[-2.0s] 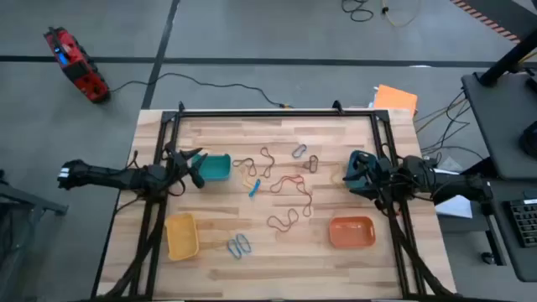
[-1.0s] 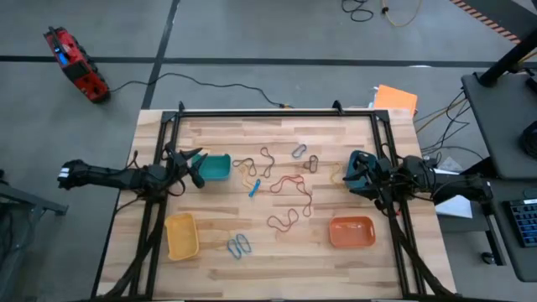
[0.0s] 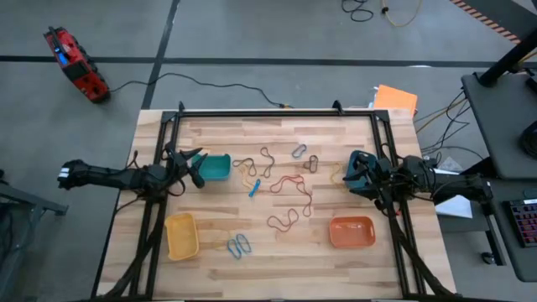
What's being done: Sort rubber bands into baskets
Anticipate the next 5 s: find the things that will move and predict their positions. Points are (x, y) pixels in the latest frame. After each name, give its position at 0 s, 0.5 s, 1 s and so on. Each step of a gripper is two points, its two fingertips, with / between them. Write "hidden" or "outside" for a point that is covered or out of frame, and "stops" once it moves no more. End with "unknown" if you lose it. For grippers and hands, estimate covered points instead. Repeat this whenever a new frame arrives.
robot's left gripper: (203, 149)/(207, 153) (203, 149)/(207, 153) (206, 151)/(209, 155) (203, 146)/(205, 148) (212, 153)/(215, 158) (227, 157)/(229, 162) (244, 146)/(245, 150) (250, 154)/(250, 158) (249, 155)/(250, 161) (249, 157)/(249, 160) (252, 154)/(252, 154)
robot's right gripper: (345, 191)/(340, 182) (345, 191)/(340, 182) (347, 185)/(343, 175) (337, 166)/(337, 157) (326, 156)/(329, 148) (323, 148)/(329, 140) stops

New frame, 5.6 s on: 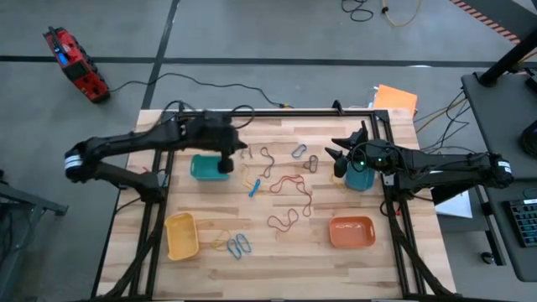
brown rubber band: (246, 152) (217, 151) hidden hidden hidden hidden hidden hidden hidden hidden hidden
robot's left gripper: (245, 146)/(245, 146) (218, 145)/(218, 145) (211, 151)/(211, 151) (209, 156)/(209, 156) (219, 159)/(219, 159) (211, 165)/(211, 165) (201, 164)/(201, 164) (206, 162)/(206, 162) (216, 164)/(216, 164) (207, 168)/(207, 168) (215, 163)/(215, 163)

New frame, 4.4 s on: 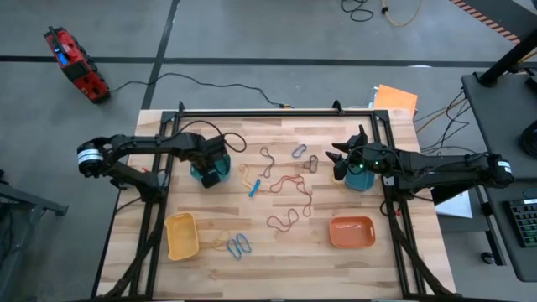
robot's left gripper: (207, 169)/(207, 169) (214, 163)/(214, 163) (210, 169)/(210, 169) (211, 165)/(212, 168) (207, 160)/(209, 165) (233, 152)/(235, 159) (241, 155)/(243, 161) (245, 150)/(246, 156) stops
robot's right gripper: (325, 152)/(331, 145) (325, 152)/(331, 145) (325, 152)/(331, 145) (325, 152)/(331, 145) (325, 152)/(331, 145) (325, 152)/(331, 145) (326, 150)/(332, 144) (312, 161)/(316, 152) (296, 173)/(298, 164) (289, 178)/(291, 168) (290, 183)/(292, 174)

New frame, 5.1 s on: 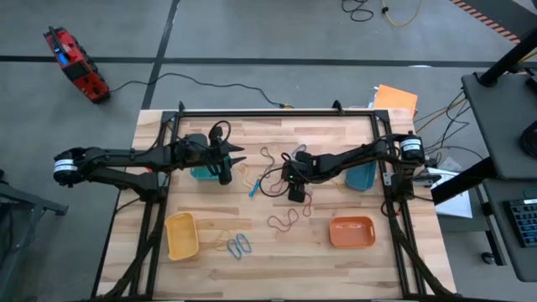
red rubber band: (286, 183) (286, 183) (286, 183) (297, 199) (311, 218) (327, 231) (349, 230) (354, 230) stops
robot's right gripper: (289, 184)/(291, 175) (290, 184)/(290, 182) (289, 181)/(289, 181) (289, 180)/(289, 180) (308, 202)/(308, 202) (332, 223)/(332, 222) (348, 227)/(348, 226) (359, 226)/(359, 226) (355, 228)/(355, 228) stops

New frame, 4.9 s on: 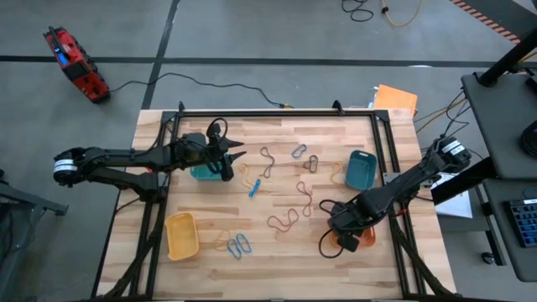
robot's left gripper: (244, 144)/(246, 151) (245, 146)/(247, 153) (245, 162)/(246, 168) (246, 172)/(247, 178) (248, 183)/(250, 188) (249, 185)/(251, 191) (249, 186)/(252, 195) (250, 189)/(252, 195) (252, 194)/(252, 194) (239, 206)/(239, 206) (188, 223)/(188, 223)
robot's right gripper: (353, 231)/(353, 231) (334, 215)/(335, 215) (313, 196)/(313, 196) (310, 178)/(310, 178) stops

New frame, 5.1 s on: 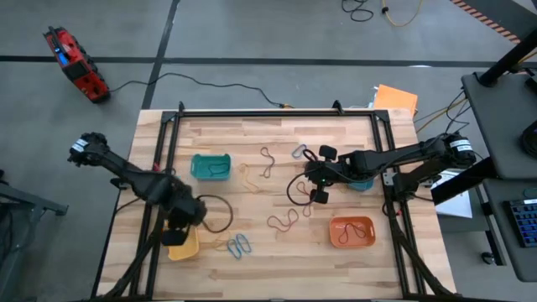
robot's left gripper: (183, 225)/(183, 225) (172, 234)/(172, 234) (175, 233)/(175, 234) (176, 230)/(176, 236) (210, 218)/(208, 223) (230, 194)/(229, 196) (240, 169)/(239, 172) (240, 167)/(240, 169) (237, 152)/(237, 154) (230, 156)/(230, 158) (232, 155)/(232, 157)
robot's right gripper: (309, 175)/(309, 175) (309, 175)/(309, 175) (309, 175)/(309, 175) (309, 175)/(309, 175) (304, 174)/(304, 174) (300, 170)/(300, 170) (301, 162)/(301, 162) (308, 149)/(308, 149) (311, 146)/(311, 145) (309, 150)/(309, 150) (305, 148)/(305, 148)

